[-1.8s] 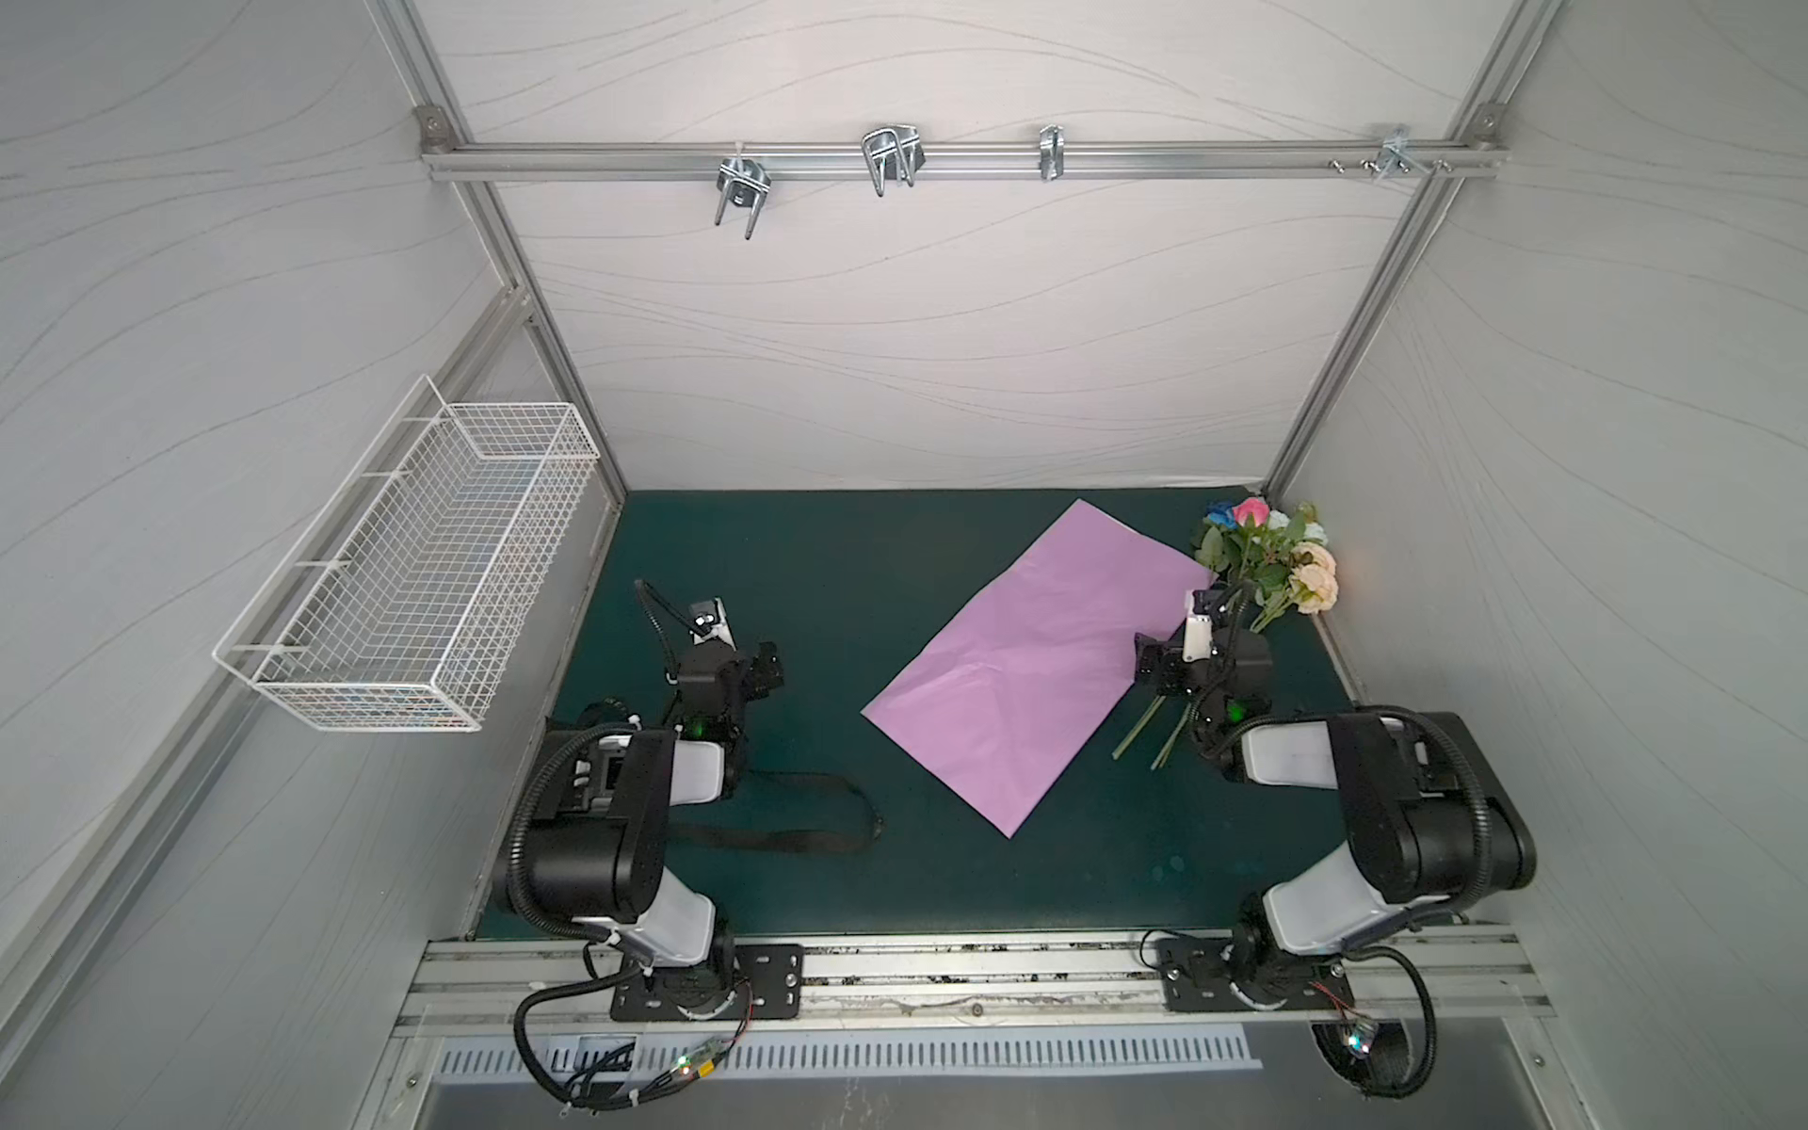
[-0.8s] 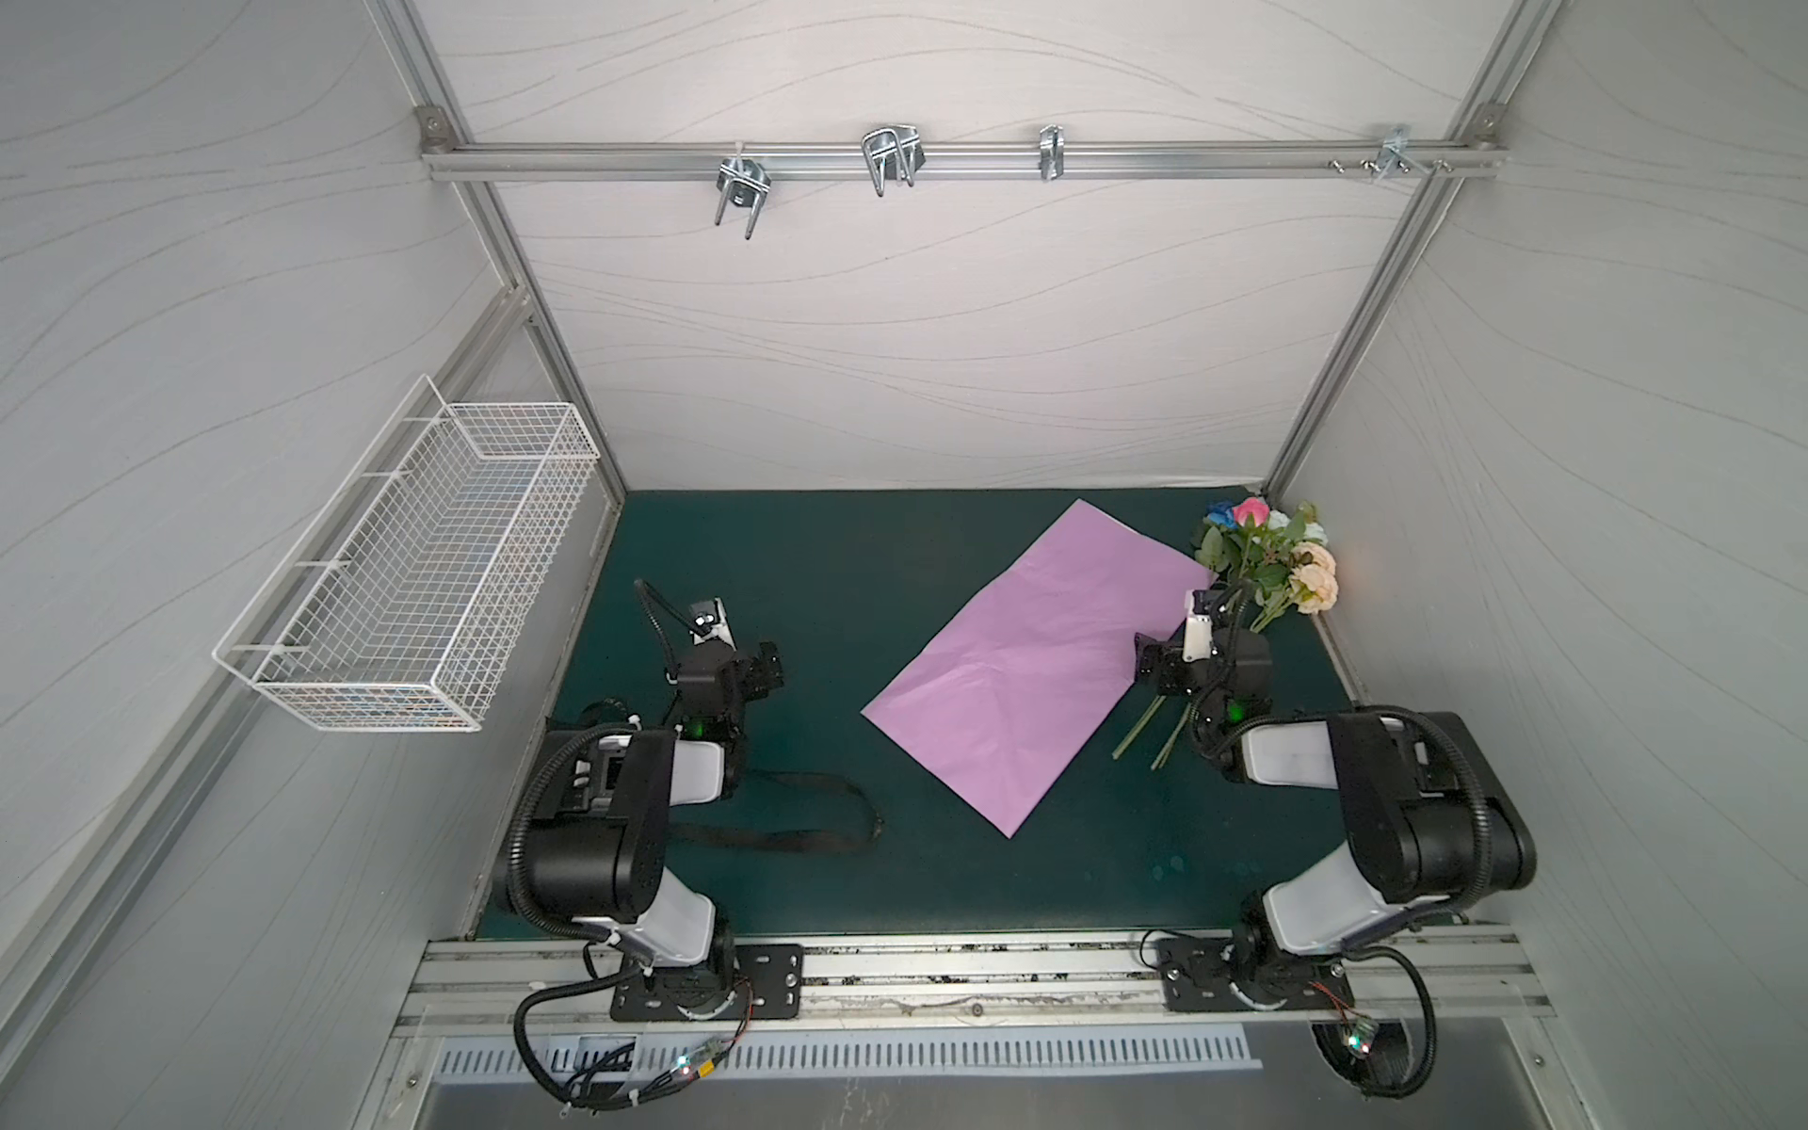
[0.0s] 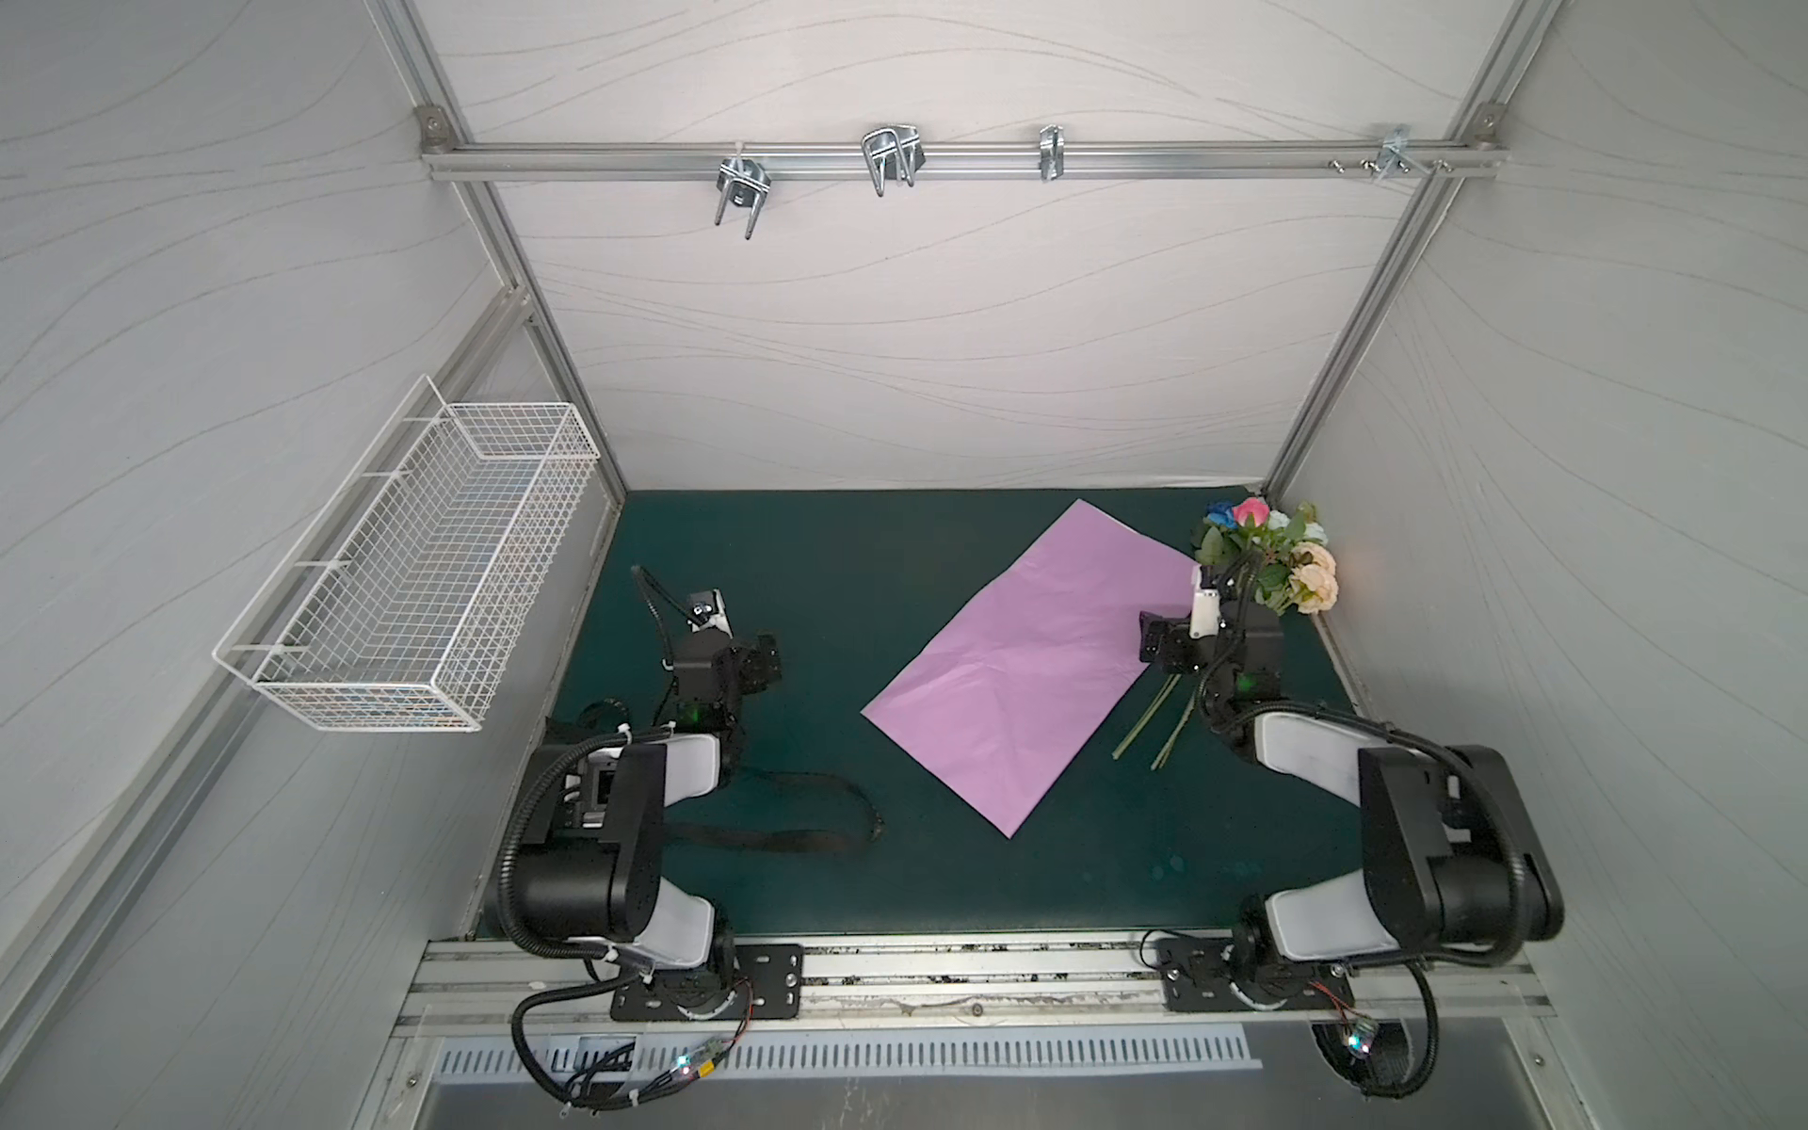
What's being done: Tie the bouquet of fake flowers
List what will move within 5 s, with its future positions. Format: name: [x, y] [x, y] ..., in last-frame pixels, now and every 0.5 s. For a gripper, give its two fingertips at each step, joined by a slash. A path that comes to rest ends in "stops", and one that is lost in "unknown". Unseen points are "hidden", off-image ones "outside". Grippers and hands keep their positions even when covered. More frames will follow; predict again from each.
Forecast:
pink and purple wrapping paper: [1034, 661] [1034, 661] [1034, 661] [1034, 661] [1032, 654] [1015, 637] [975, 599] [955, 593] [987, 603] [1018, 603] [1020, 605]
robot's left gripper: [695, 646]/[761, 633] [776, 598]/[836, 586] [923, 598]/[974, 593] [950, 609]/[995, 605] [967, 616]/[997, 616] [976, 607]/[976, 607] [952, 558]/[952, 558] [950, 551]/[951, 552] [1017, 594]/[1018, 595] [1019, 603]/[1020, 604] [1026, 613]/[1026, 613]
robot's right gripper: [1143, 617]/[1208, 617] [1138, 607]/[1203, 626] [1041, 734]/[1101, 747] [1041, 745]/[1100, 762] [1030, 713]/[1082, 729] [1023, 705]/[1075, 719] [996, 688]/[1047, 699] [1043, 682]/[1095, 702] [1128, 623]/[1174, 658] [1090, 552]/[1122, 584] [1065, 564]/[1094, 594]

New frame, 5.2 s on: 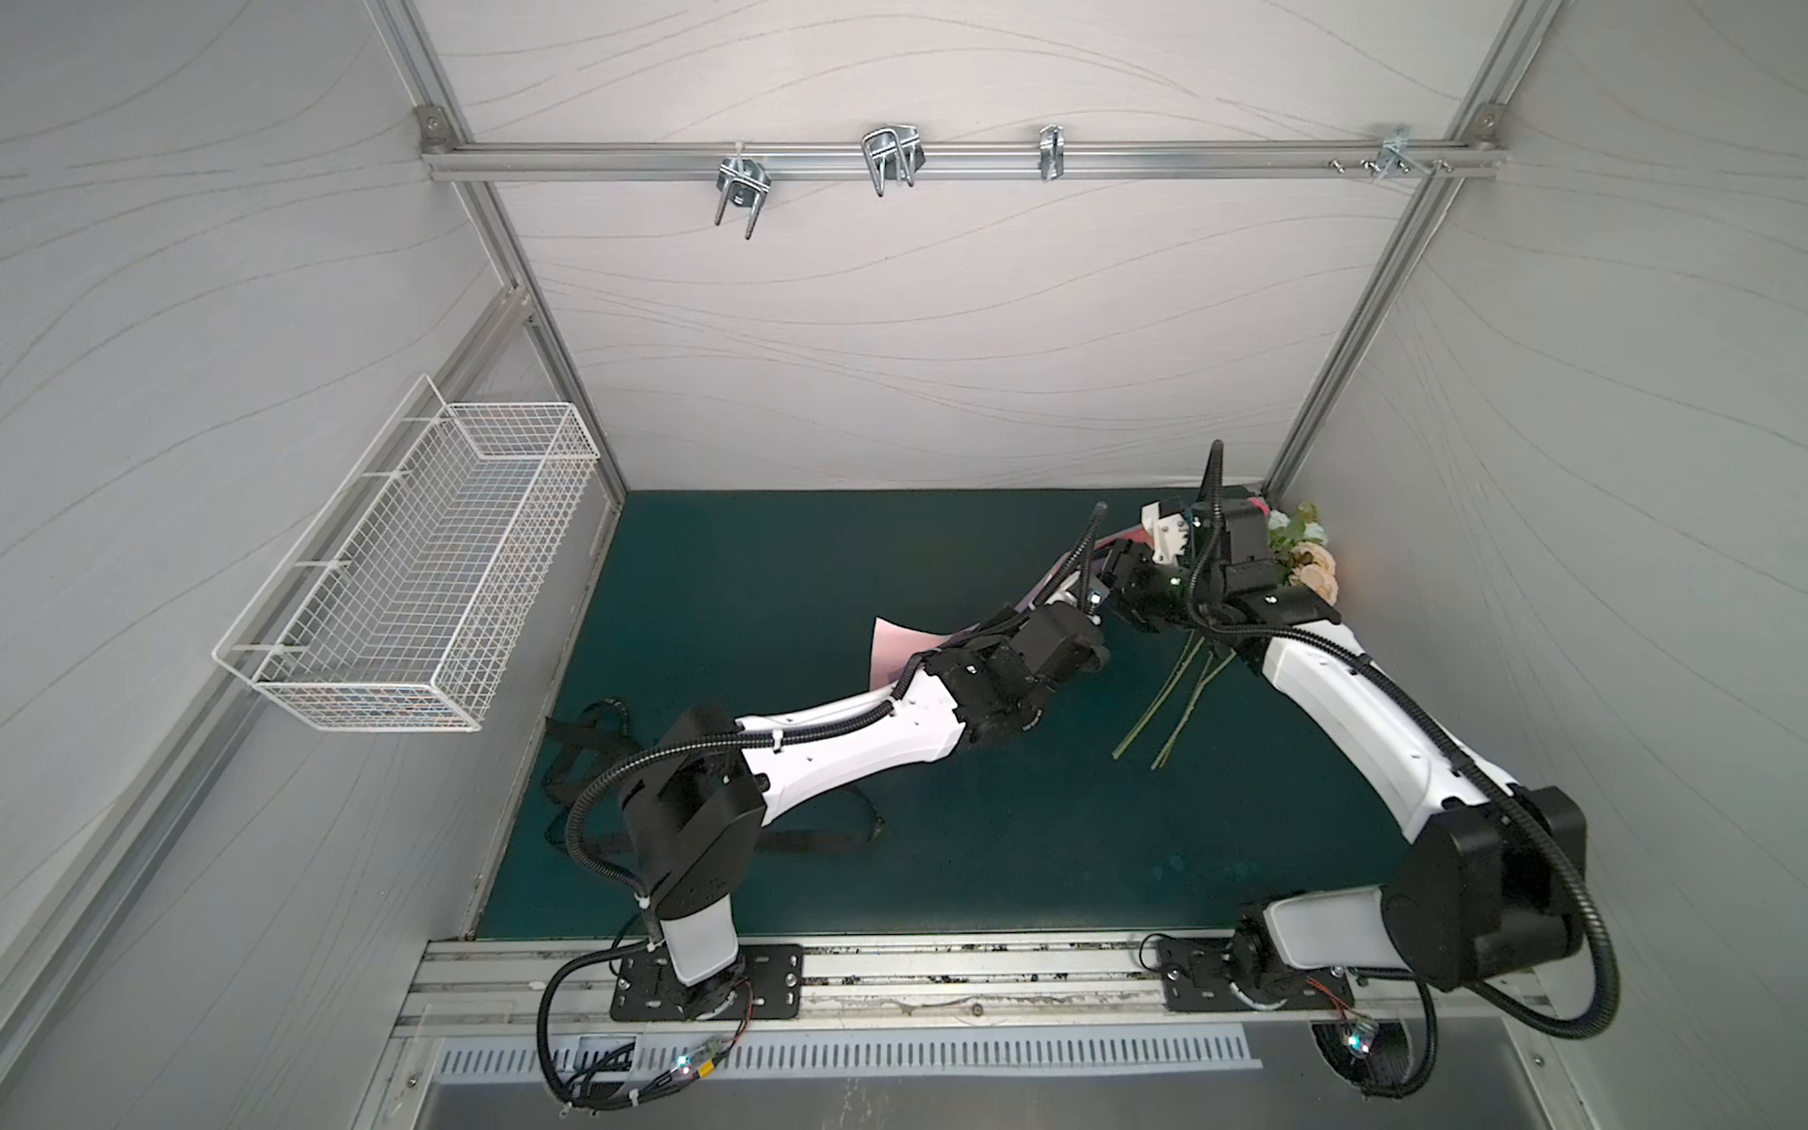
pink and purple wrapping paper: [1020, 607] [1014, 610] [983, 636] [976, 633] [969, 634] [970, 634] [973, 631] [969, 626] [960, 619] stops
robot's left gripper: [1026, 615]/[1026, 616] [1026, 619]/[1030, 622] [966, 570]/[1004, 587] [990, 577]/[1040, 614] [1010, 585]/[1055, 615] [1010, 590]/[1047, 610] [1008, 582]/[1011, 583] [889, 542]/[890, 542] [835, 551]/[835, 551] [801, 563]/[801, 563] [798, 567]/[798, 567]
robot's right gripper: [1065, 568]/[1089, 592] [1070, 583]/[1073, 586] [1071, 585]/[1072, 585] [1063, 582]/[1064, 582] [1057, 581]/[1058, 581] [1057, 581]/[1058, 582] [1058, 582]/[1059, 583] [1103, 633]/[1104, 633] [1102, 646]/[1103, 646] [1111, 656]/[1139, 669] [1086, 667]/[1120, 673]

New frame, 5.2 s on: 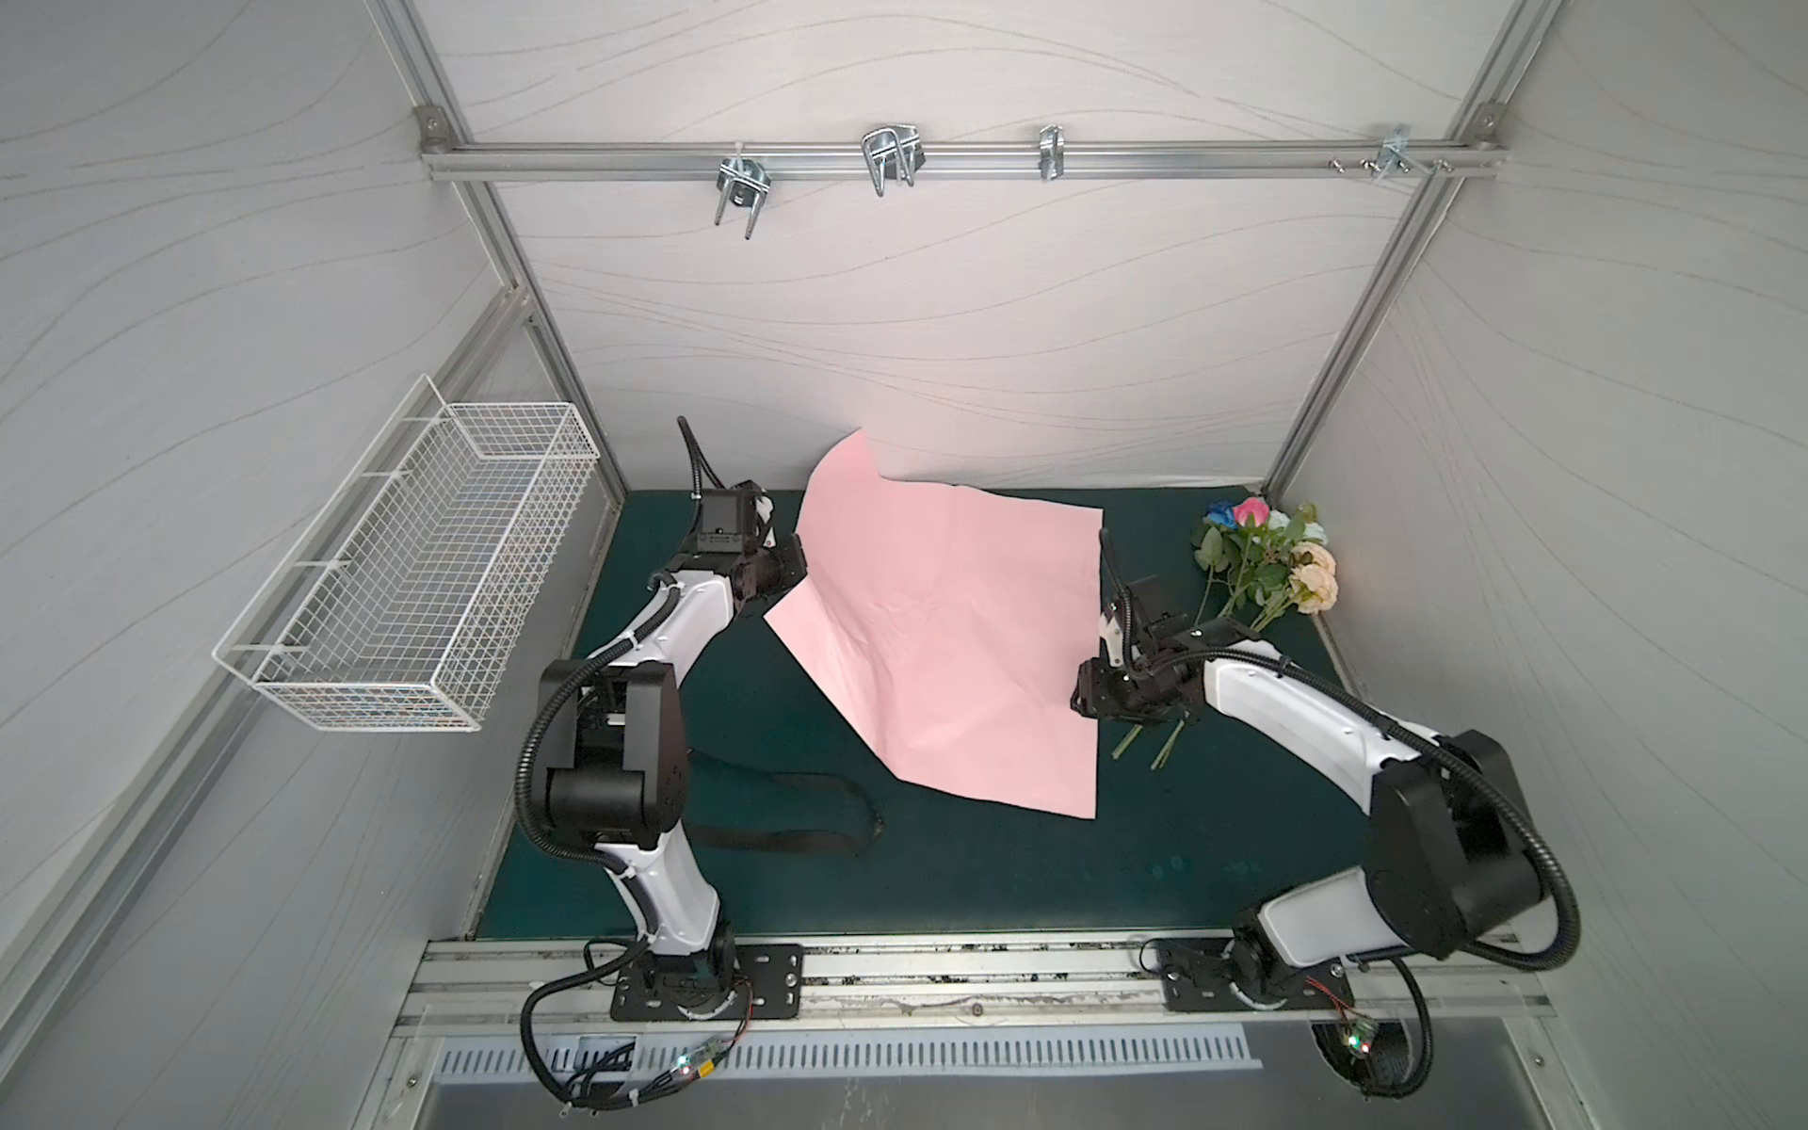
pink and purple wrapping paper: [952, 624] [952, 640] [957, 660] [961, 678] stops
robot's left gripper: [799, 564]/[799, 564] [808, 562]/[808, 562] [812, 566]/[812, 566] [822, 600]/[822, 600] [759, 595]/[806, 582] [708, 638]/[758, 607] [744, 700]/[798, 661] [738, 733]/[778, 680] [752, 749]/[783, 694] [768, 699]/[777, 681] [750, 679]/[768, 650]
robot's right gripper: [1073, 703]/[1110, 708] [1060, 776]/[1089, 788] [1046, 805]/[1047, 805] [1044, 874]/[1044, 874] [1017, 862]/[1044, 865] [1032, 847]/[1104, 853] [1116, 716]/[1190, 738] [1104, 707]/[1176, 722] [1096, 703]/[1167, 718] [1106, 698]/[1178, 715] [1164, 716]/[1231, 749]

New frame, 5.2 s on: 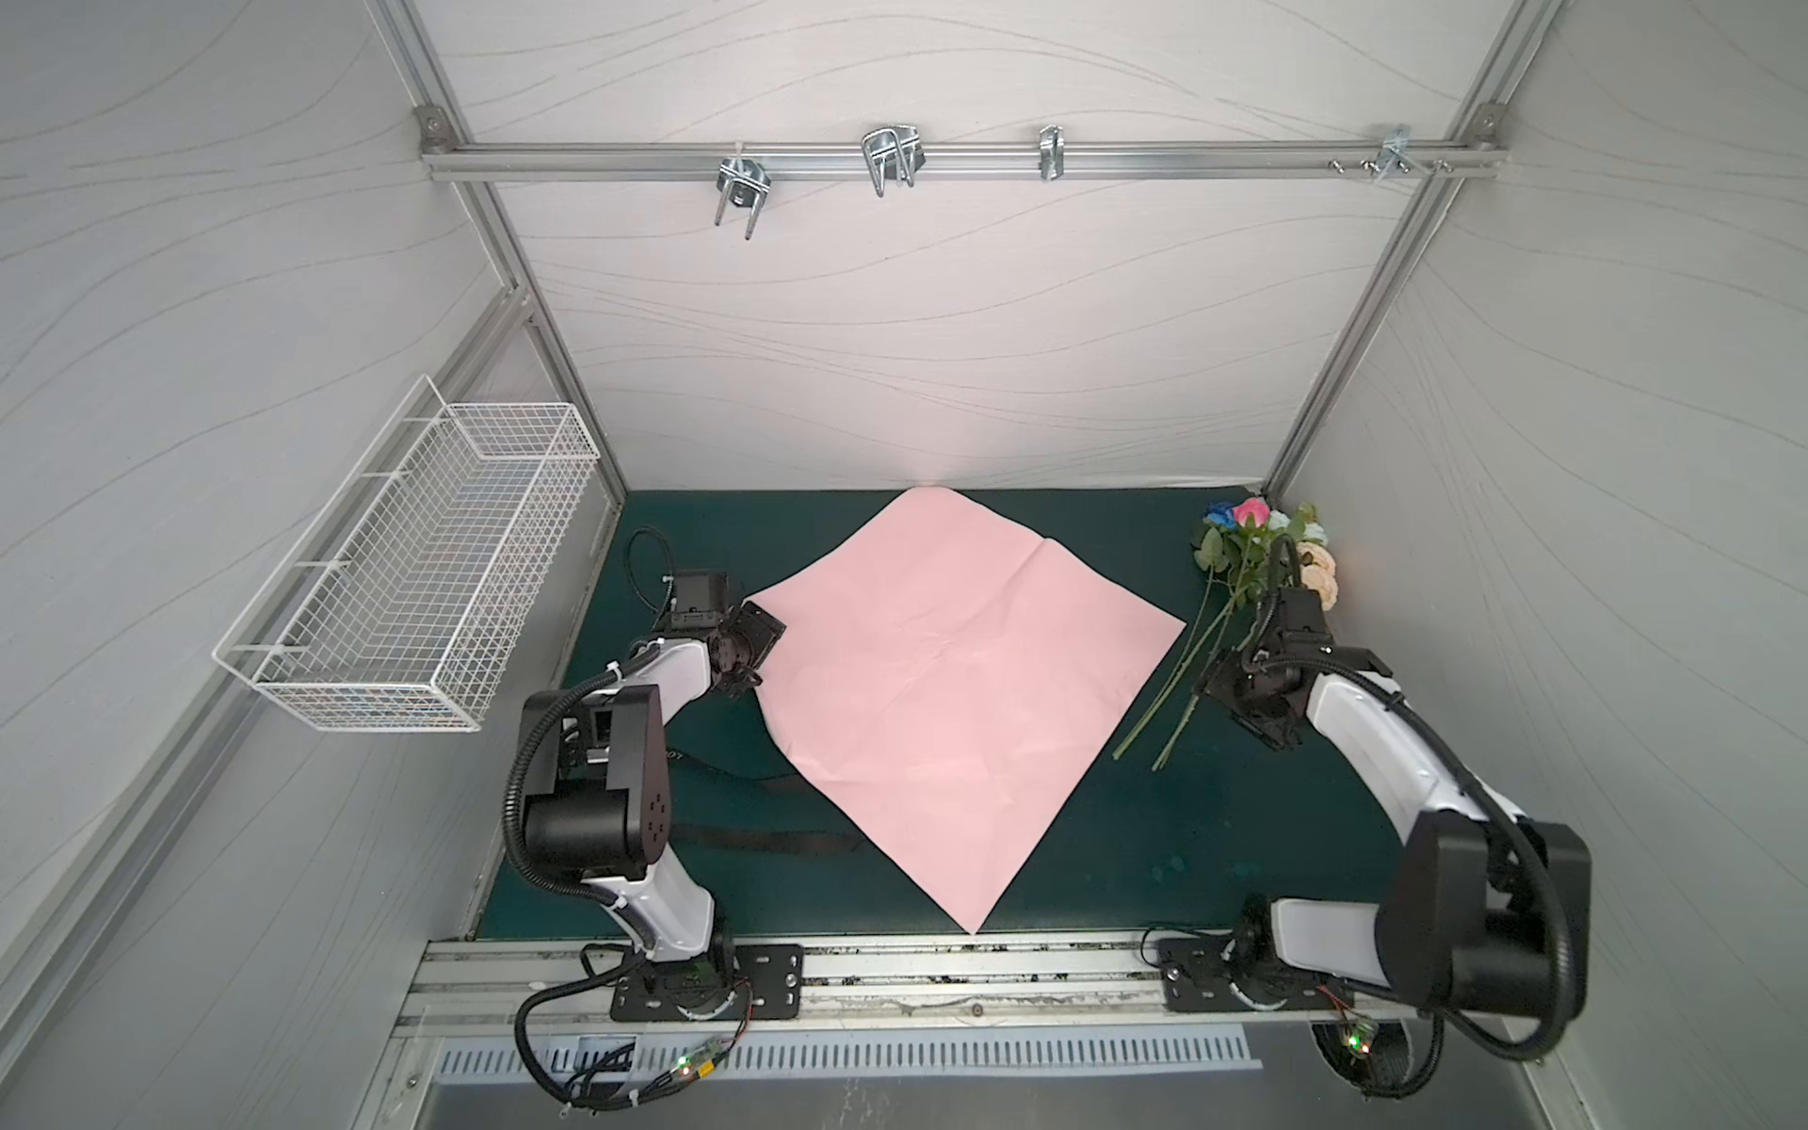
peach fake flower: [1257, 633] [1256, 623] [1254, 613] [1139, 592] [1024, 571] [931, 558] stops
robot's right gripper: [1200, 691]/[1248, 724] [1212, 653]/[1233, 670] [1250, 647]/[1252, 648] [1111, 571]/[1112, 572] [958, 574]/[959, 574] [935, 593]/[937, 594] [924, 592]/[950, 601] [1055, 542]/[1082, 556] [1192, 647]/[1217, 665] [1220, 668]/[1242, 684] [1231, 660]/[1232, 661]

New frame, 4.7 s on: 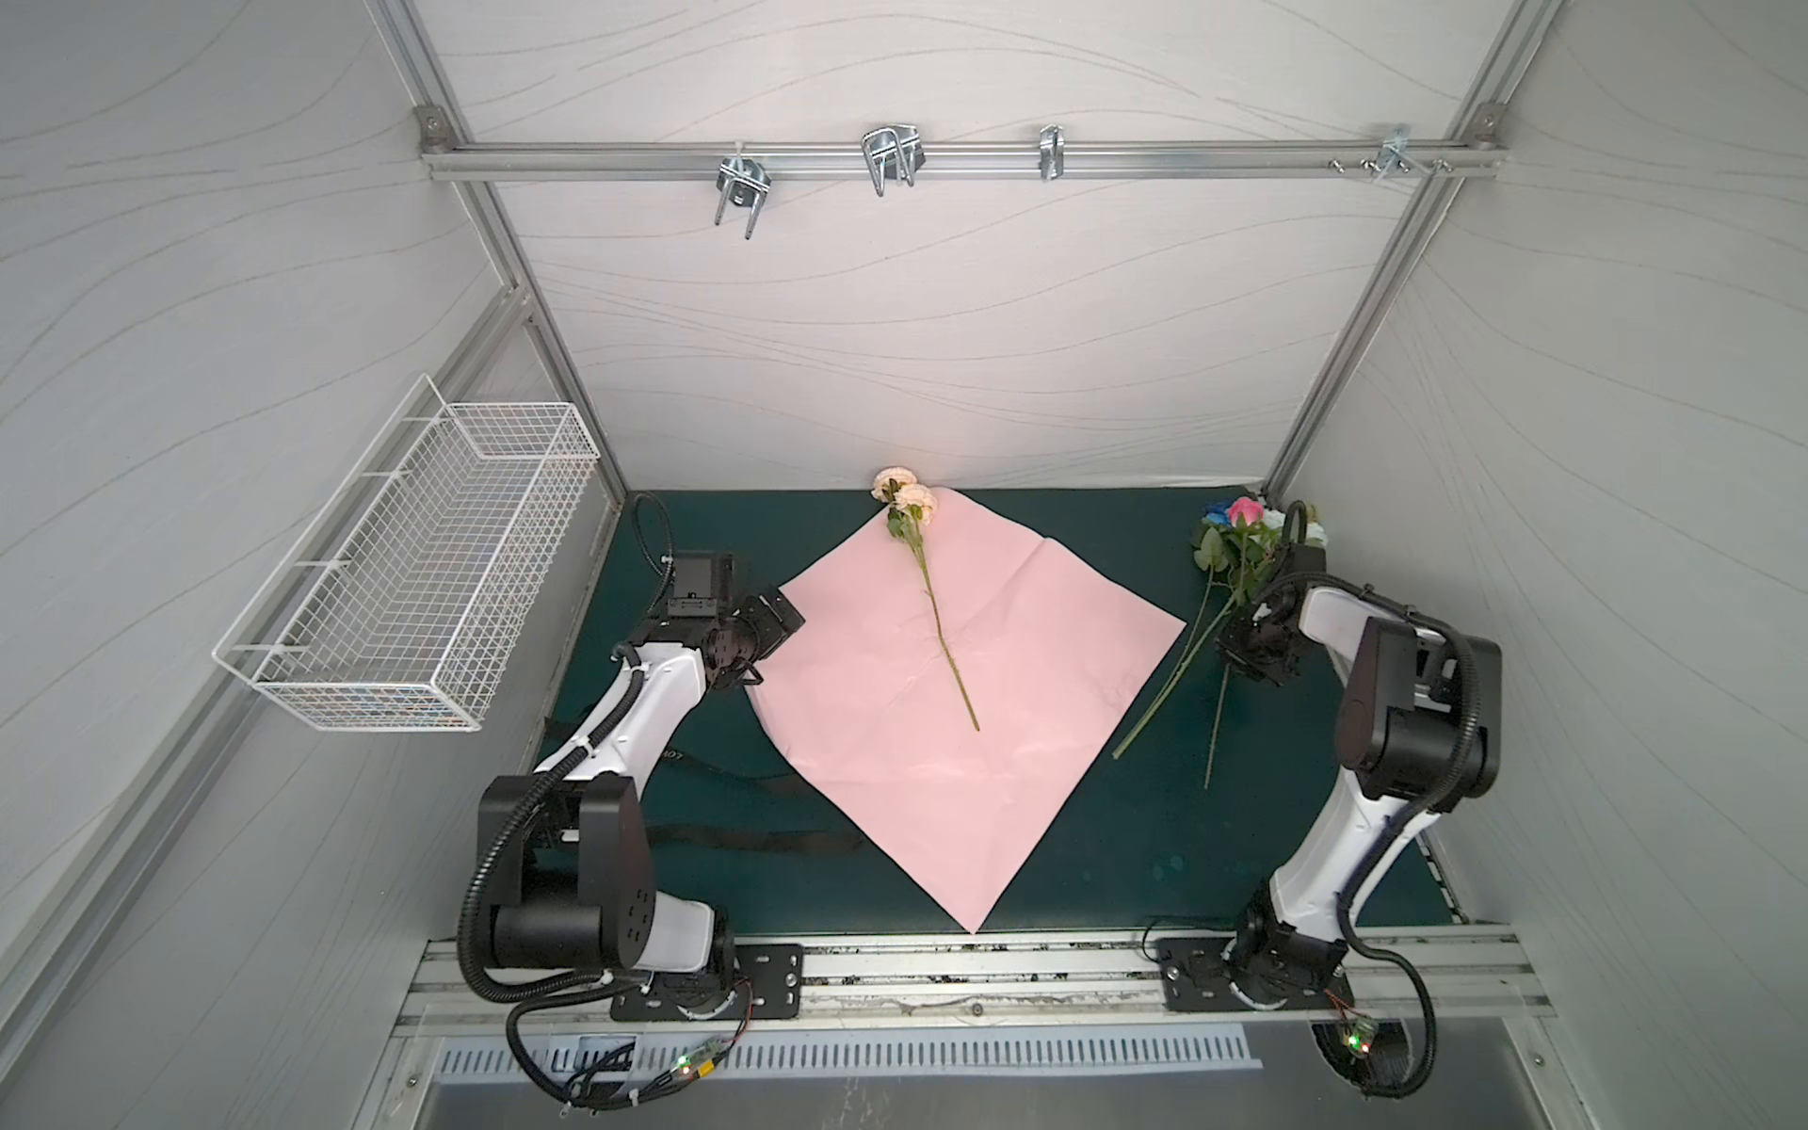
pink fake rose: [1232, 616] [1268, 551] [1075, 486] [952, 511] [954, 551] [960, 576] stops
pale blue fake flower: [1240, 602] [1243, 605] [1243, 605] [1243, 605] [1243, 605] [1243, 605] [1243, 605] [1243, 605] [1250, 602] [1199, 528] [1070, 470]
robot's left gripper: [748, 661]/[796, 615] [749, 660]/[797, 614] [751, 659]/[799, 612] [753, 658]/[800, 612] [753, 658]/[801, 612] [753, 657]/[801, 611] [754, 657]/[802, 611] [754, 657]/[802, 611] [780, 652]/[825, 613] [793, 656]/[839, 618] [793, 656]/[840, 619]
robot's right gripper: [1220, 659]/[1231, 667] [1244, 603]/[1246, 604] [1032, 545]/[1034, 545] [953, 557]/[955, 557] [958, 607]/[959, 607] [946, 598]/[969, 603] [1125, 566]/[1152, 578] [1194, 647]/[1214, 664] [1201, 666]/[1202, 668] [1210, 599]/[1212, 600] [1001, 580]/[1003, 580]

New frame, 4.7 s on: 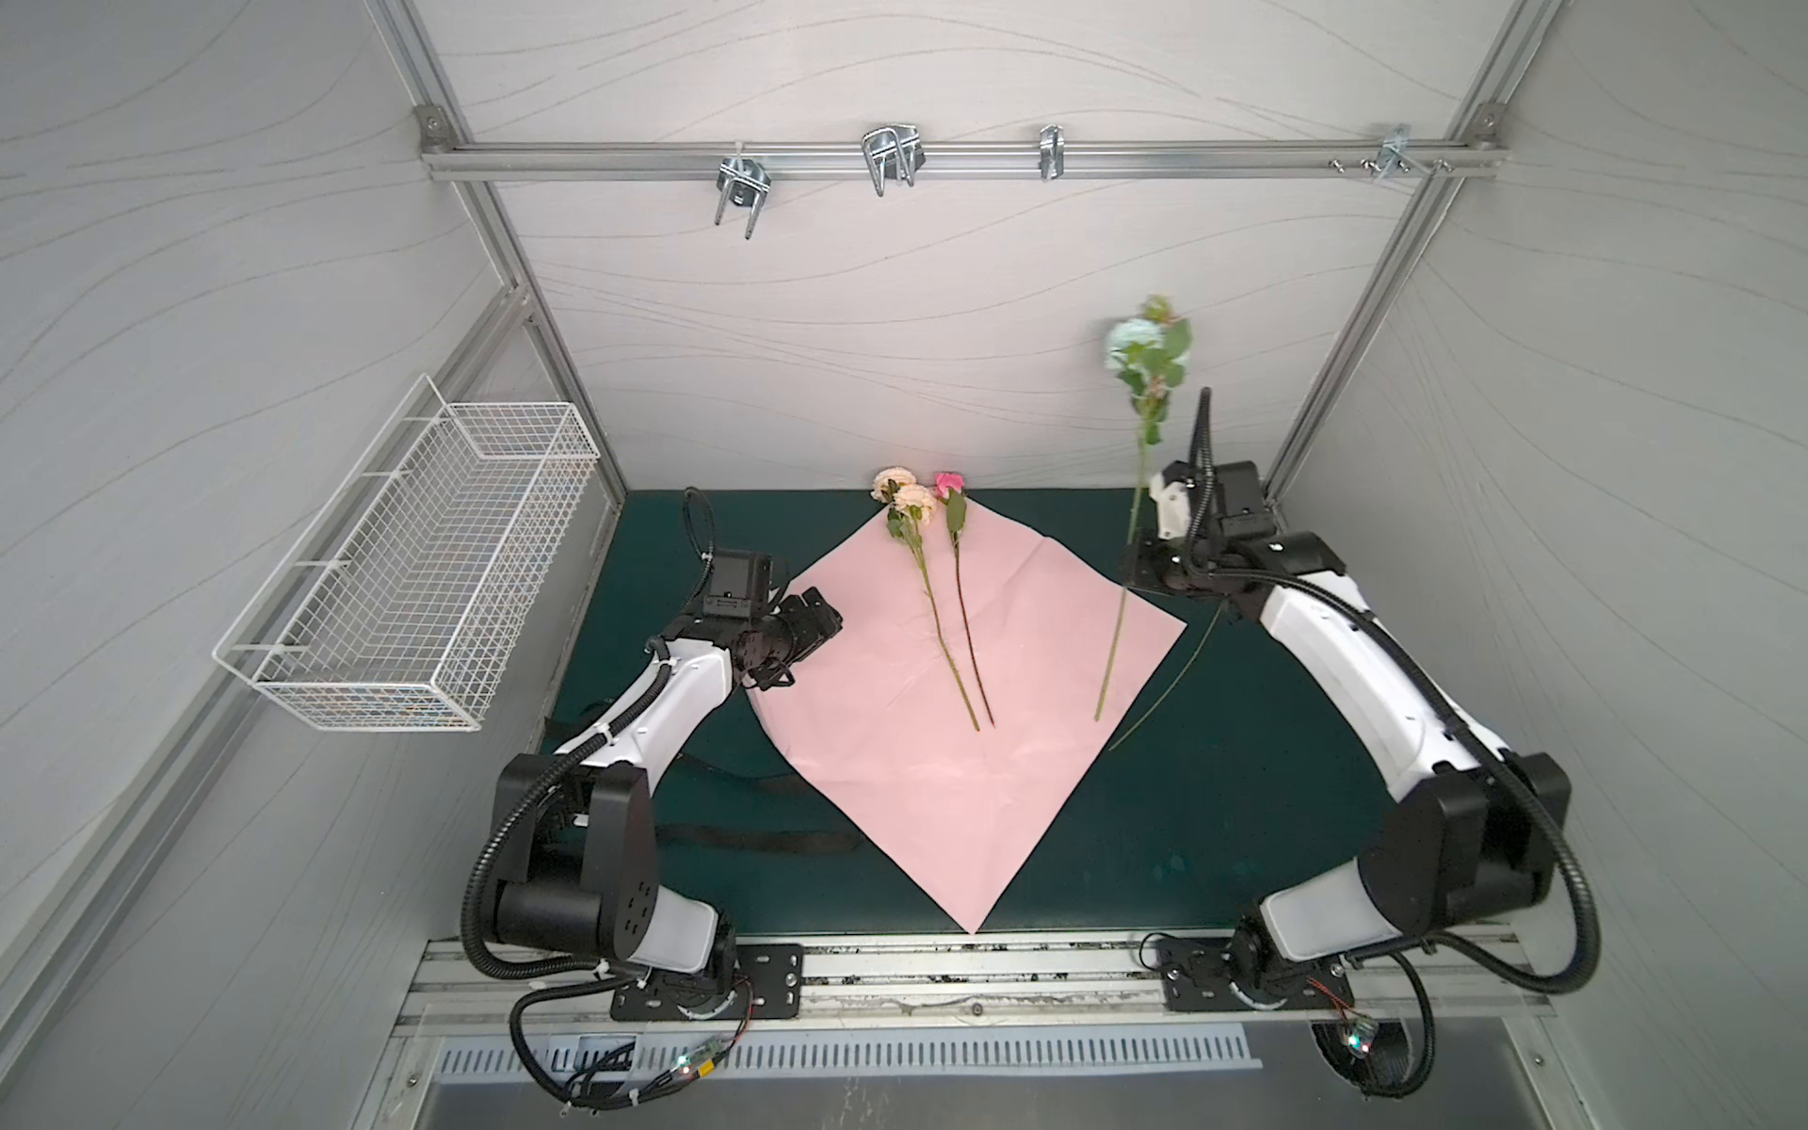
pale blue fake flower: [1138, 458] [1025, 478] [949, 510] [949, 545] [954, 564] stops
dark blue fake rose: [1212, 607] [1212, 607] [1212, 607] [1212, 607] [1212, 607] [1212, 607] [1212, 607] [1212, 607] [1224, 605] [1095, 550] [935, 596]
robot's right gripper: [1122, 564]/[1124, 564] [977, 588]/[979, 588] [955, 608]/[957, 608] [955, 634]/[957, 634] [945, 622]/[969, 624] [1041, 570]/[1066, 576] [1215, 627]/[1238, 644] [1199, 612]/[1222, 626] [1220, 619]/[1221, 620] [1134, 538]/[1135, 538] [937, 591]/[938, 591]

